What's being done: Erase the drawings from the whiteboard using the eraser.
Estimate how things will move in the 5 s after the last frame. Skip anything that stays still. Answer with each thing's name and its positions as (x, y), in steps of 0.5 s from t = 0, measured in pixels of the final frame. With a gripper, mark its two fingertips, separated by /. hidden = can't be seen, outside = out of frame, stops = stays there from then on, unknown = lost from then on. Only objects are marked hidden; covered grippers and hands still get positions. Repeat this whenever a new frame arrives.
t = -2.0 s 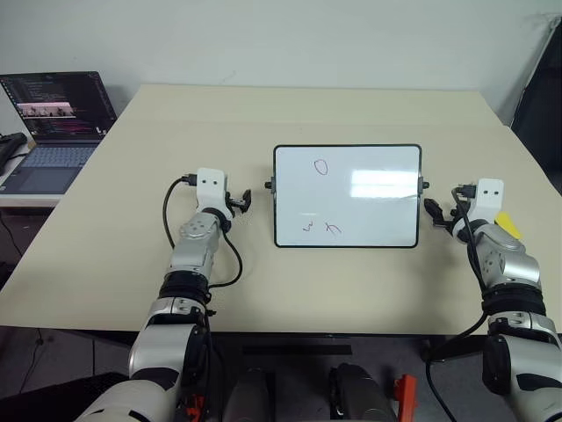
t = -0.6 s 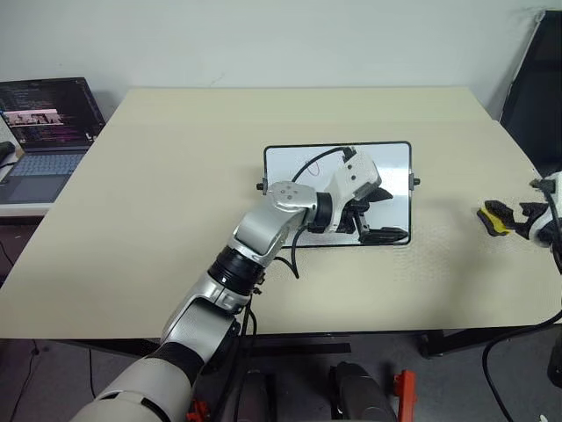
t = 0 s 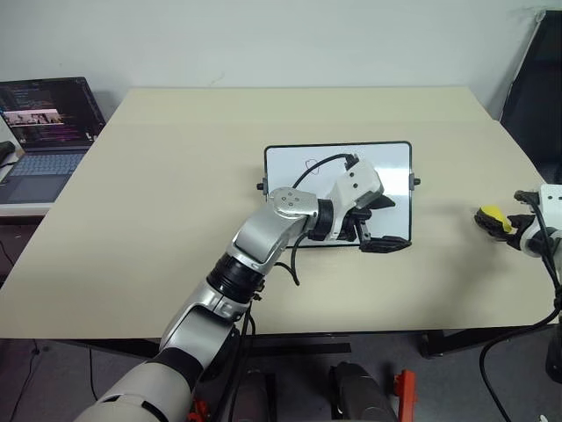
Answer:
yellow and black eraser: (494, 221) (493, 219) (446, 182) (398, 145) (344, 151) (318, 162) (306, 184) (318, 166) (328, 153) (321, 155) (296, 167)
left gripper: (413, 244)/(396, 204) (407, 244)/(390, 206) (355, 230)/(338, 195) (304, 216)/(285, 184) (273, 214)/(252, 184) (267, 214)/(246, 184) (267, 210)/(245, 180) (270, 207)/(248, 177) stops
right gripper: (475, 216)/(508, 215) (487, 219)/(501, 215) (440, 184)/(456, 178) (392, 150)/(411, 141) (339, 156)/(354, 145) (316, 170)/(329, 159) (306, 190)/(317, 180) (317, 174)/(328, 162) (326, 162)/(338, 150) (319, 164)/(331, 152) (295, 175)/(307, 164)

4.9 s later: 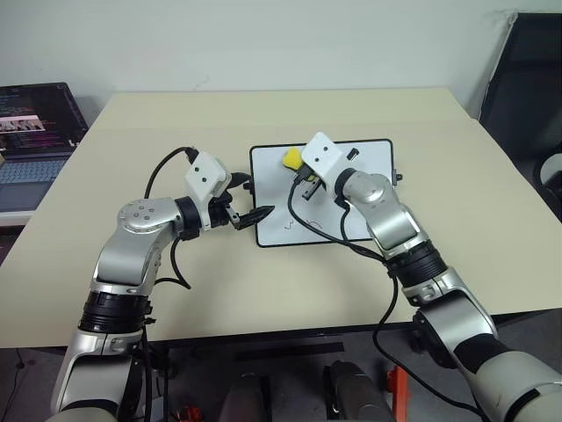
yellow and black eraser: (299, 163) (286, 186) (294, 184) (294, 183) (293, 183) (293, 181) (312, 177) (345, 171) (378, 165) (383, 163) (315, 182)
left gripper: (275, 207)/(252, 177) (265, 214)/(243, 184) (251, 222)/(231, 193) (247, 223)/(226, 194) (253, 225)/(233, 193) (254, 225)/(235, 193) (252, 225)/(233, 193) (249, 226)/(230, 193) (246, 227)/(228, 193) (247, 228)/(228, 195) (248, 234)/(230, 200)
right gripper: (298, 171)/(309, 159) (286, 193)/(297, 182) (294, 190)/(305, 178) (284, 188)/(304, 171) (287, 194)/(307, 174) (292, 190)/(304, 177) (310, 186)/(322, 173) (340, 181)/(355, 166) (369, 176)/(387, 159) (373, 174)/(392, 156) (311, 192)/(323, 175)

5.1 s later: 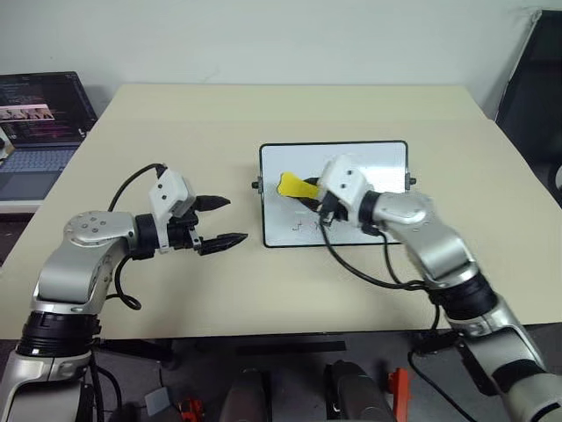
yellow and black eraser: (299, 187) (295, 199) (304, 243) (304, 214) (334, 195) (391, 186) (429, 193) (387, 186) (343, 198) (333, 224) (328, 232)
left gripper: (249, 235)/(231, 201) (249, 244)/(232, 210) (253, 234)/(234, 200) (254, 229)/(235, 196) (253, 225)/(235, 190) (248, 223)/(232, 187) (243, 224)/(227, 188) (247, 227)/(231, 191) (261, 238)/(248, 204) (264, 243)/(251, 207) (266, 245)/(254, 209)
right gripper: (296, 196)/(306, 179) (292, 207)/(301, 191) (304, 251)/(308, 236) (305, 222)/(310, 207) (334, 204)/(341, 188) (388, 196)/(396, 177) (424, 204)/(432, 185) (383, 196)/(392, 178) (341, 206)/(350, 189) (332, 233)/(339, 216) (328, 240)/(333, 225)

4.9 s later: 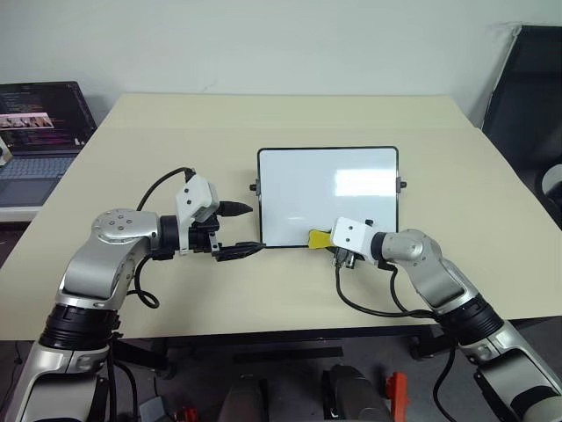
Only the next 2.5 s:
yellow and black eraser: (327, 240) (332, 198) (466, 142) (486, 216) (468, 227) hidden
left gripper: (266, 245)/(254, 209) (267, 245)/(255, 209) (331, 250)/(321, 208) (356, 256)/(346, 215) (339, 238)/(326, 200) (234, 167)/(197, 156)
right gripper: (327, 249)/(332, 233) (332, 207)/(339, 192) (458, 151)/(479, 140) (480, 223)/(496, 215) (450, 221)/(466, 219) (425, 195)/(460, 193)

